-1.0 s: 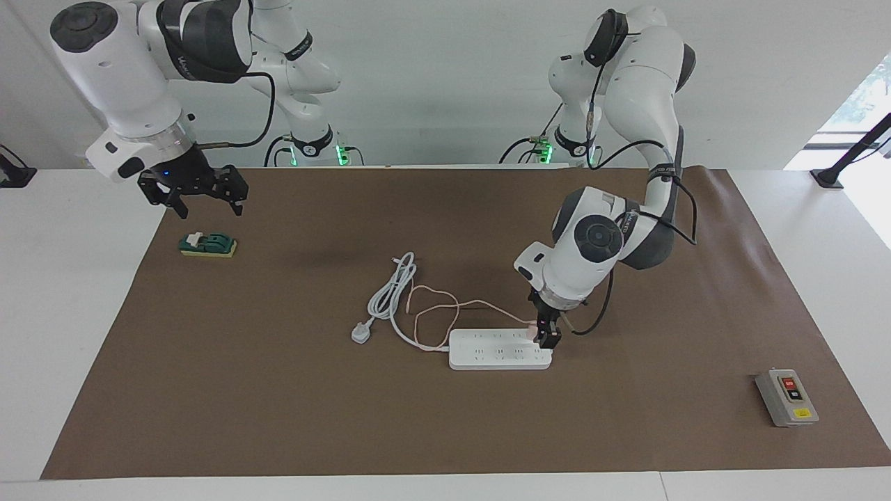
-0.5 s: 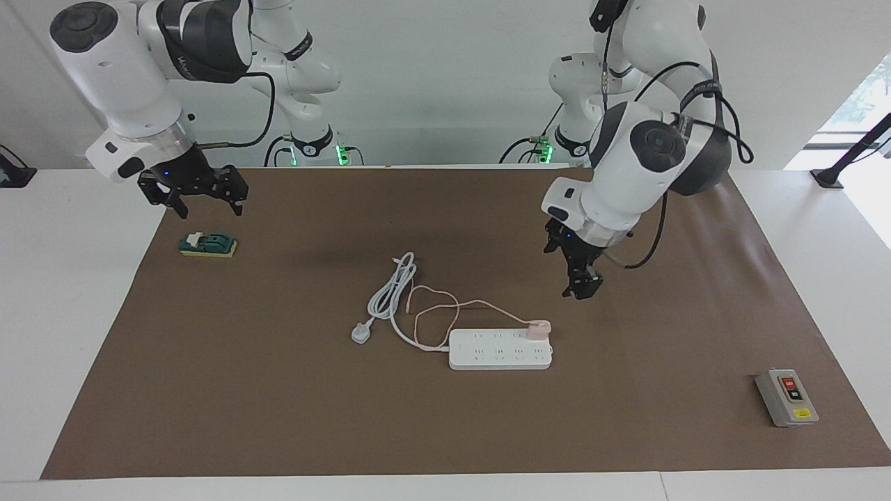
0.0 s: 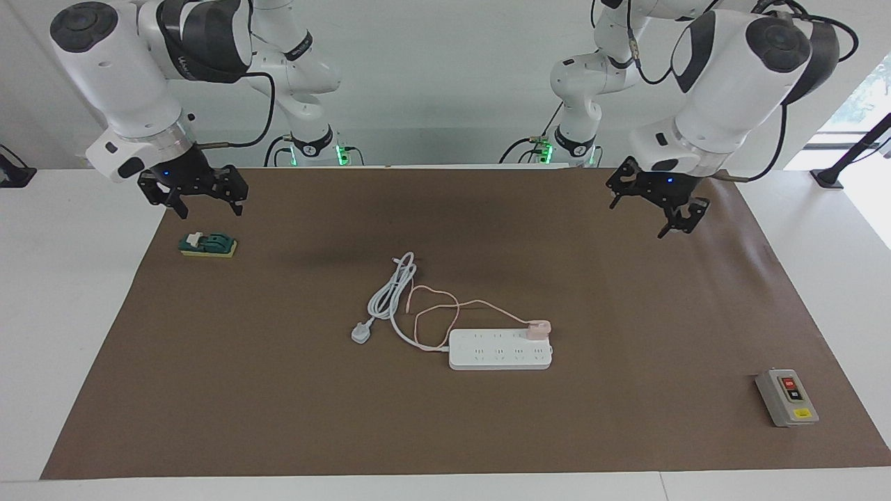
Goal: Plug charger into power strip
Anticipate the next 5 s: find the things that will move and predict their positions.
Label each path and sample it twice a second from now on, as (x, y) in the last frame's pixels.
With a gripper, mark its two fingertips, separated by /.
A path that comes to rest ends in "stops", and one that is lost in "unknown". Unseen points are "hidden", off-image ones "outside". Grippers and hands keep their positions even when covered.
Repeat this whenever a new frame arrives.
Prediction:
robot's left gripper: (616, 206)/(661, 232) (651, 187)/(700, 195) (657, 190)/(704, 189) (658, 184)/(706, 182) (665, 181)/(713, 178) (661, 183)/(708, 180) (669, 182)/(716, 178) (669, 177)/(716, 173) (667, 177)/(715, 174) (664, 181)/(711, 178) (665, 187)/(712, 184)

